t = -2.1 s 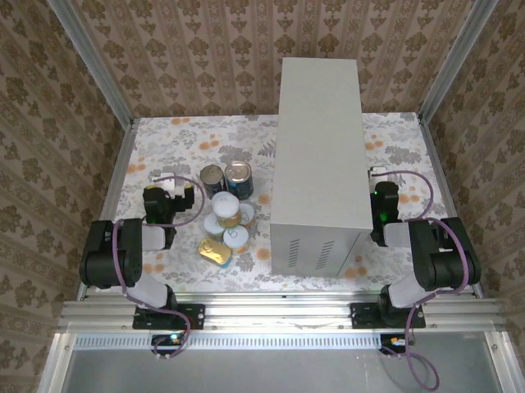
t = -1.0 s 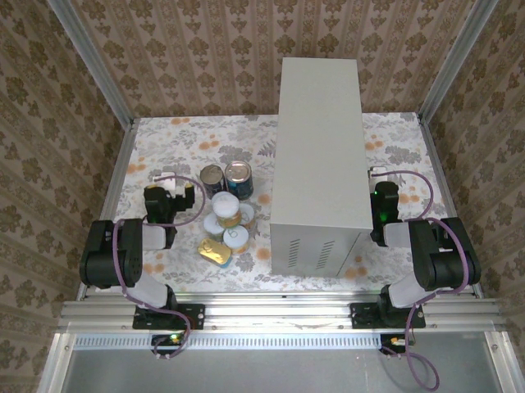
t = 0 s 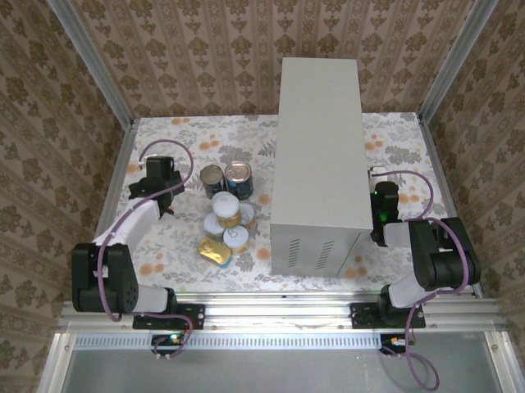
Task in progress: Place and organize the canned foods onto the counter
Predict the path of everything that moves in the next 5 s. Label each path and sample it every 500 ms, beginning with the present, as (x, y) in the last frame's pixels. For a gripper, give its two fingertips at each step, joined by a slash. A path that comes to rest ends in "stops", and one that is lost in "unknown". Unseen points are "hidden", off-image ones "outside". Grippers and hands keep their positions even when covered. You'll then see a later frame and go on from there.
orange can with white lid: (227, 210) (227, 210) (227, 210) (227, 210) (227, 210) (227, 210) (226, 211) (226, 200) (228, 185) (232, 184) (227, 189)
robot's left gripper: (141, 188)/(170, 179) (157, 198)/(187, 190) (183, 201)/(215, 201) (204, 199)/(235, 206) (211, 201)/(240, 210) (214, 202)/(241, 211) (216, 202)/(237, 210) (212, 189)/(234, 199) (210, 167)/(232, 182) (220, 174)/(236, 195) (217, 178)/(232, 201)
robot's right gripper: (350, 181)/(377, 181) (351, 178)/(380, 178) (391, 128)/(425, 136) (368, 117)/(409, 113) (318, 171)/(346, 145) (308, 195)/(330, 163) (299, 218)/(315, 180) (295, 228)/(308, 189) (284, 229)/(294, 188) (243, 209)/(259, 169) (228, 211)/(244, 172)

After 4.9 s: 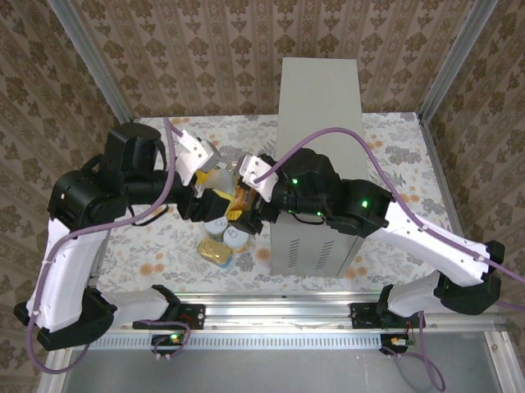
orange can with white lid: (228, 188) (224, 190) (225, 187) (259, 167) (302, 163) (321, 171) (328, 175) (334, 178) (333, 167) (330, 122) (328, 86)
robot's left gripper: (218, 178)/(232, 200) (217, 179)/(230, 202) (218, 175)/(231, 199) (214, 167)/(231, 203) (224, 163)/(241, 198) (241, 153)/(258, 185) (250, 151)/(266, 182) (255, 152)/(270, 182) (252, 145)/(271, 173) (244, 147)/(268, 171) (229, 140)/(253, 159)
robot's right gripper: (229, 210)/(246, 171) (224, 213)/(238, 176) (223, 210)/(235, 180) (249, 185)/(268, 160) (296, 172)/(320, 154) (308, 186)/(332, 168) (310, 188)/(335, 170) (318, 185)/(348, 165) (317, 176)/(342, 159) (319, 120)/(344, 112) (318, 80)/(341, 74)

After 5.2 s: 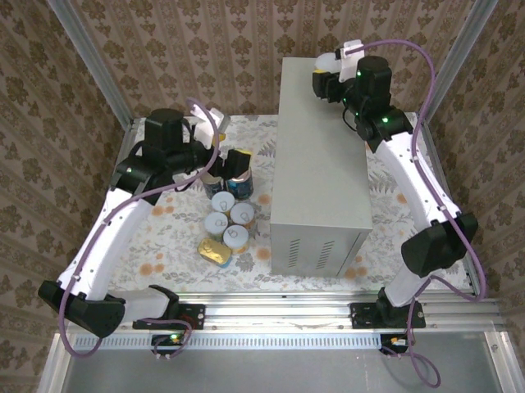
orange can with white lid: (328, 75) (337, 66) stops
robot's left gripper: (226, 137)/(250, 155) (219, 131)/(242, 145) (220, 132)/(243, 145) (216, 136)/(242, 145) (214, 155)/(241, 159) (227, 166)/(254, 170) (225, 172)/(253, 175) (225, 179)/(253, 181) (227, 177)/(254, 179) (228, 171)/(254, 172) (228, 170)/(253, 173)
robot's right gripper: (320, 72)/(344, 67) (328, 61)/(354, 57) (326, 63)/(360, 58) (342, 75)/(382, 67) (307, 149)/(338, 124) (306, 166)/(335, 141) (310, 166)/(340, 141) (310, 165)/(340, 141) (308, 166)/(338, 142) (308, 166)/(338, 142) (282, 168)/(306, 138)

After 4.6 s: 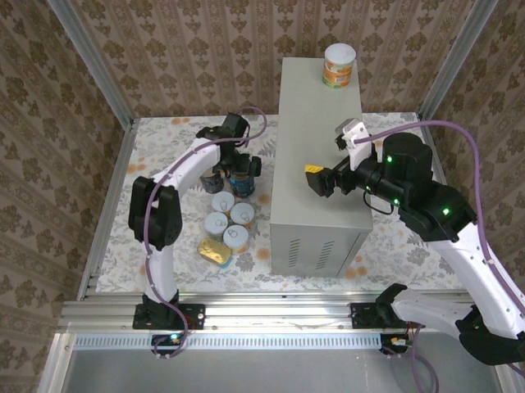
large blue can: (242, 179) (241, 179) (241, 180) (238, 174) (239, 158) (243, 158) (246, 164) (246, 164) (246, 159) (256, 150) (270, 138)
robot's left gripper: (228, 170)/(254, 172) (229, 172)/(253, 175) (230, 173)/(253, 176) (227, 172)/(250, 176) (221, 146)/(245, 153) (226, 147)/(245, 162) (233, 154)/(246, 173) (236, 152)/(247, 173) (236, 151)/(247, 172) (254, 143)/(264, 164) (270, 126)/(279, 146)
robot's right gripper: (308, 166)/(337, 142) (274, 170)/(297, 139) (263, 184)/(284, 153) (269, 187)/(290, 155) (271, 190)/(293, 158) (269, 198)/(287, 164) (259, 196)/(274, 159) (249, 190)/(262, 152) (247, 188)/(257, 157) (253, 186)/(269, 159) (258, 174)/(278, 152)

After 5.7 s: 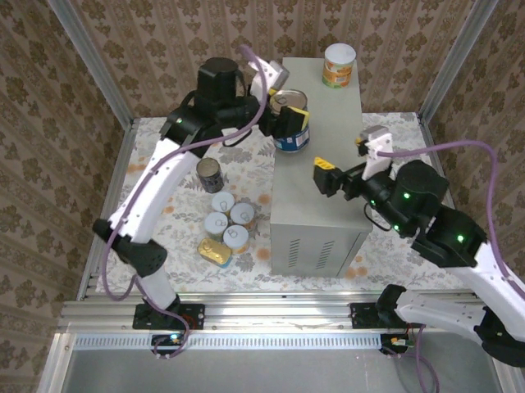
large blue can: (290, 121) (294, 118) (297, 115) (301, 110) (303, 95) (305, 81) (307, 74) (306, 70) (306, 67) (305, 64) (305, 62)
robot's left gripper: (289, 97)/(307, 115) (299, 91)/(318, 113) (296, 91)/(318, 116) (292, 95)/(310, 116) (293, 84)/(310, 101) (296, 63)/(314, 78) (292, 76)/(314, 93) (286, 85)/(307, 102) (288, 78)/(306, 92) (289, 71)/(307, 84) (287, 69)/(305, 82)
robot's right gripper: (318, 158)/(355, 141) (343, 166)/(383, 153) (346, 168)/(387, 155) (345, 168)/(386, 155) (338, 173)/(376, 158) (348, 178)/(387, 164) (347, 179)/(386, 165) (349, 181)/(388, 167) stops

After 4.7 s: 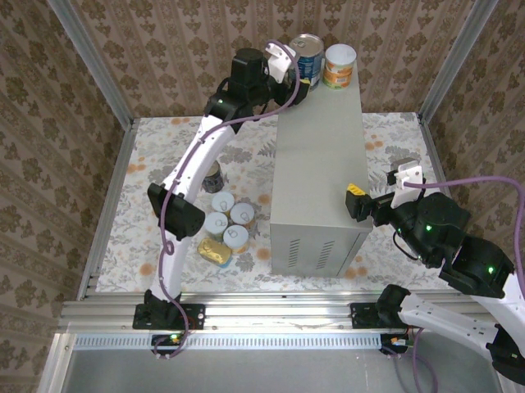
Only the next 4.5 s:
robot's left gripper: (288, 70)/(306, 83) (287, 68)/(305, 81) (288, 67)/(306, 81) (281, 65)/(306, 81) (219, 67)/(251, 79) (182, 149)/(213, 146) (187, 175)/(216, 170) (196, 171)/(221, 166) (200, 168)/(220, 166) (201, 168)/(221, 167)
robot's right gripper: (351, 184)/(390, 171) (348, 184)/(387, 171) (345, 183)/(384, 170) (345, 183)/(384, 170) (338, 181)/(376, 166) (307, 178)/(340, 155) (259, 203)/(280, 170) (258, 211)/(277, 177) (262, 212)/(282, 178) (266, 212)/(287, 179)

